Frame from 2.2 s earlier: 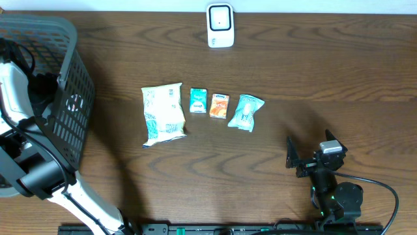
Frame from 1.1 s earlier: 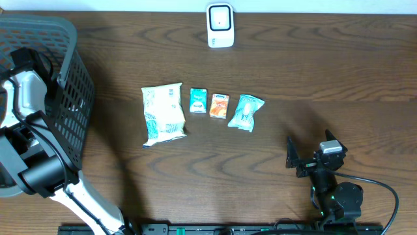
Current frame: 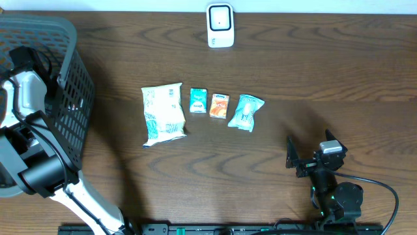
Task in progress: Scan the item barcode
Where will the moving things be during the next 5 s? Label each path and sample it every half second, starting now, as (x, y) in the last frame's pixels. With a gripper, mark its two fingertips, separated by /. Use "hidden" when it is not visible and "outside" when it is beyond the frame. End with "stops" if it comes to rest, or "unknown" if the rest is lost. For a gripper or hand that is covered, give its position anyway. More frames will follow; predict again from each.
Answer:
robot's left gripper: (64, 113)/(76, 94) (70, 113)/(81, 94) (72, 112)/(82, 97) (61, 117)/(73, 103) (33, 100)/(49, 86) (8, 79)/(30, 64) (131, 57)/(154, 56) (221, 83)/(239, 88) (259, 103)/(276, 111) (261, 109)/(277, 117) (259, 106)/(285, 120)

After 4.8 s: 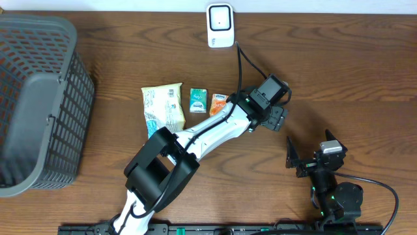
robot's left gripper: (261, 107)/(282, 118) (250, 102)/(277, 114) (144, 59)/(178, 59) (100, 62)/(136, 63) (91, 63)/(126, 64) stops
robot's right gripper: (288, 138)/(323, 131) (288, 138)/(323, 131) (288, 138)/(323, 131) (288, 138)/(323, 131) (290, 137)/(325, 131) (292, 133)/(329, 126) (288, 114)/(326, 99) (276, 100)/(306, 86) (273, 93)/(297, 87) (259, 104)/(288, 112) (260, 108)/(281, 114)

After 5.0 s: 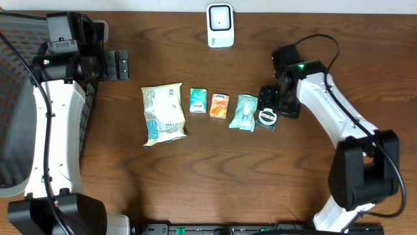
small dark green box with round white label: (267, 117) (267, 118) (269, 117) (279, 115) (290, 113) (291, 113) (291, 113) (291, 113) (290, 114) (288, 108) (281, 97)
robot's right gripper: (260, 108)/(281, 114) (252, 120)/(272, 122) (260, 123)/(282, 123) (282, 120)/(308, 119) (272, 114)/(297, 111) (276, 114)/(300, 108) (279, 109)/(301, 118) (278, 104)/(298, 119) (279, 109)/(297, 118) (276, 112)/(298, 107) (266, 98)/(289, 91)

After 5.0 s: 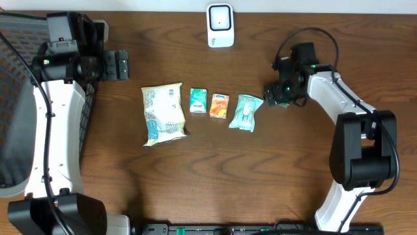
small dark green box with round white label: (281, 97) (279, 96) (277, 95) hidden (270, 91) (266, 90) (269, 80) (281, 61) (284, 83) (279, 101) (280, 105)
robot's right gripper: (266, 98)/(289, 91) (273, 96)/(295, 104) (266, 95)/(287, 98) (267, 99)/(285, 98) (265, 85)/(277, 83) (269, 91)/(269, 91) (270, 76)/(271, 76) (281, 60)/(281, 61) (280, 83)/(281, 84) (281, 101)/(283, 102) (283, 96)/(301, 98)

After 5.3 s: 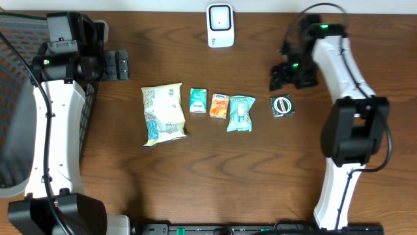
small dark green box with round white label: (282, 106) (282, 106) (283, 106) (285, 106) (280, 107) (261, 89) (243, 71) hidden hidden hidden hidden
robot's right gripper: (271, 89)/(295, 87) (273, 91)/(296, 89) (268, 103)/(291, 100) (275, 102)/(292, 101) (272, 103)/(283, 103) (246, 73)/(254, 74) (235, 52)/(238, 60) (220, 54)/(227, 58) (207, 18)/(222, 12) (210, 3)/outside outside

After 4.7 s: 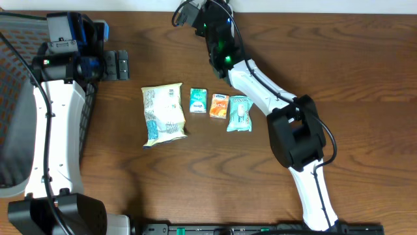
teal wipes packet: (240, 114) (240, 114) (240, 114) (240, 114) (240, 114) (240, 114) (240, 114) (240, 114) (240, 114) (245, 111) (249, 108)
robot's right gripper: (205, 5)/outside (210, 10)/outside (207, 11)/(210, 1) outside (273, 39)/(289, 35) (311, 81)/(324, 82) (318, 81)/(345, 89) (281, 69)/(307, 78) (222, 88)/(230, 88) (213, 120)/(223, 119) (245, 120)/(258, 120)

